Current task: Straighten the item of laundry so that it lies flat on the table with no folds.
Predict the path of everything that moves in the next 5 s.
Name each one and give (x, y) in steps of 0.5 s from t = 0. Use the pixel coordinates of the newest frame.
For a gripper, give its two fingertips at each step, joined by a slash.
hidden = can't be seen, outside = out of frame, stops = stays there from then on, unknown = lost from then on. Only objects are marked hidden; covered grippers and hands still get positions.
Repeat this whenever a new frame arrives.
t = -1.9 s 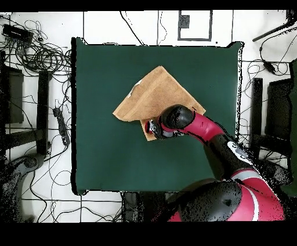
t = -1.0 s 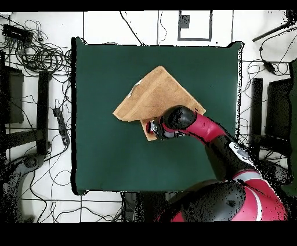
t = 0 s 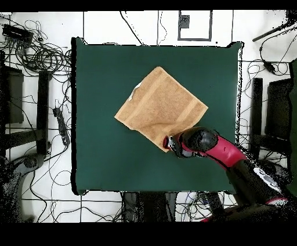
gripper: (165, 145)/(165, 145) (164, 154)/(164, 154) (161, 156)/(161, 156) (159, 156)/(159, 156) (161, 153)/(161, 153) (163, 150)/(163, 150) (164, 146)/(164, 146) (160, 138)/(160, 138) (157, 137)/(157, 137) stops

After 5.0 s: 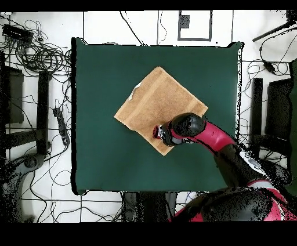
gripper: (156, 138)/(157, 138) (158, 142)/(159, 143) (159, 148)/(162, 148) (157, 148)/(161, 148) (153, 159)/(161, 159) (159, 152)/(168, 152) (165, 130)/(173, 132) (166, 129)/(173, 131) (165, 127)/(172, 129) (164, 128)/(172, 130) (170, 129)/(178, 130)

